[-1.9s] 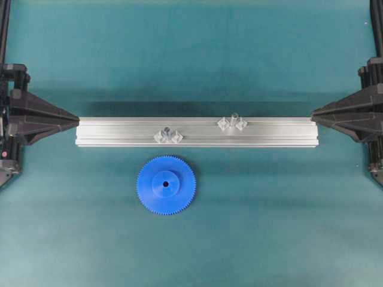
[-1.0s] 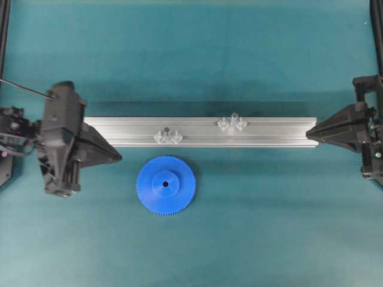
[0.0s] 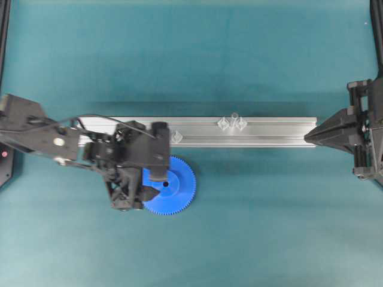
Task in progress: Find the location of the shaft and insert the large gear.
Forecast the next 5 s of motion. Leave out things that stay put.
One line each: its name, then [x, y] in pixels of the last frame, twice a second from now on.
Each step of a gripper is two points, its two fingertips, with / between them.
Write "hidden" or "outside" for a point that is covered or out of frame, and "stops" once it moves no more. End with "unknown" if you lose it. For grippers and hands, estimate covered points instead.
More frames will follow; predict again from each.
large blue gear: [166, 185] [166, 185] [166, 185] [166, 185] [166, 185] [166, 185] [166, 185] [166, 185] [166, 185] [170, 185] [185, 176]
left gripper: [161, 169]/[160, 193] [171, 171]/[169, 203] [169, 170]/[167, 203] [172, 170]/[171, 203] [168, 169]/[166, 203] [168, 169]/[166, 203] [169, 170]/[168, 203] [169, 172]/[168, 200] [169, 173]/[168, 199] [173, 172]/[171, 198] [186, 163]/[184, 189]

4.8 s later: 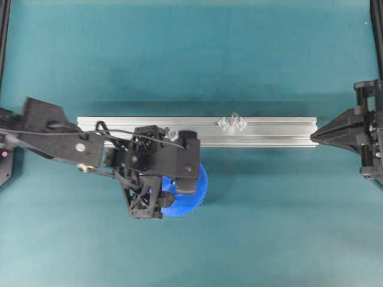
large blue gear: [177, 185] [197, 164] [218, 143] [238, 123] [239, 121] [240, 124] [239, 121] [238, 118] [237, 116] stops
left gripper: [177, 172]/[175, 198] [197, 150]/[195, 177] [217, 129]/[215, 156] [237, 108]/[235, 135] [237, 108]/[235, 135] [242, 111]/[240, 137] [241, 107]/[238, 133] [241, 103]/[237, 129] [240, 101]/[236, 127] [239, 99]/[235, 125] [240, 98]/[239, 123]
right gripper: [310, 136]/[310, 139] [313, 134]/[313, 137] [315, 133]/[315, 136] [318, 132]/[318, 135] [318, 131]/[318, 134] [319, 129]/[319, 132] stops

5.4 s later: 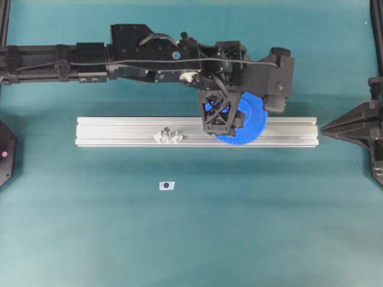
left gripper: [242, 97]/[242, 123] [243, 100]/[243, 126] [241, 94]/[241, 120] [228, 94]/[229, 121] [213, 95]/[214, 125] [198, 97]/[200, 128] [179, 99]/[181, 132] [161, 101]/[162, 135] [142, 103]/[144, 138] [134, 105]/[135, 139] [125, 106]/[127, 140]

